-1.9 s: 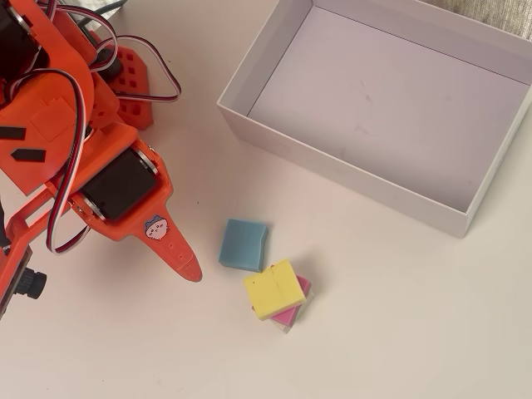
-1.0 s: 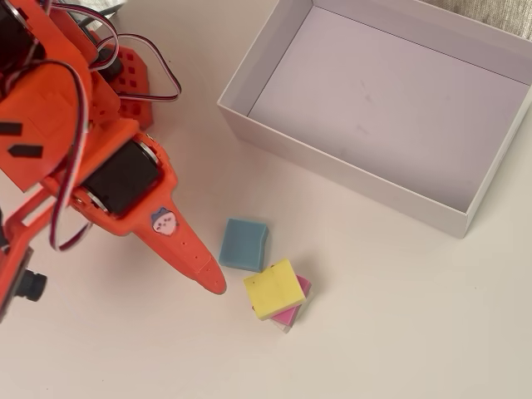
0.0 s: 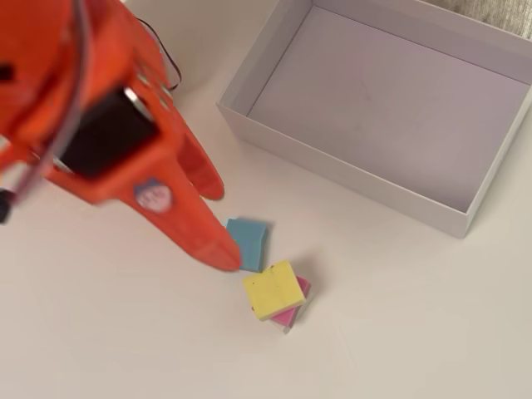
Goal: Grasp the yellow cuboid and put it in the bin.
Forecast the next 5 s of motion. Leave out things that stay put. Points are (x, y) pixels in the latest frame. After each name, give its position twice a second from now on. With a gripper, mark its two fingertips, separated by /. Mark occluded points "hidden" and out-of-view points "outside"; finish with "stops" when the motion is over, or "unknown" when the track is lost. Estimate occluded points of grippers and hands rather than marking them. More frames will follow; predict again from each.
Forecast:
yellow cuboid: (274, 290) (274, 290) (274, 290) (274, 290) (274, 290) (275, 288) (274, 288) (286, 265) (343, 154) (401, 42) (393, 40)
gripper: (222, 196)/(236, 257) (230, 241)/(257, 302) (238, 255)/(268, 312) (251, 267)/(281, 324) (257, 274)/(282, 319) (262, 279)/(282, 315) (266, 286)/(281, 314) (265, 293)/(279, 317) (256, 310)/(271, 333) (410, 42)/(433, 18) (397, 84)/(487, 25)

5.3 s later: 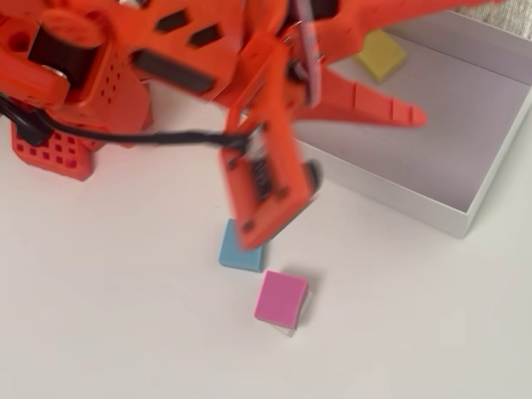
gripper: (435, 116)/outside (229, 309)/(253, 302) (192, 286)/(212, 302) (192, 279)/(192, 279) stops

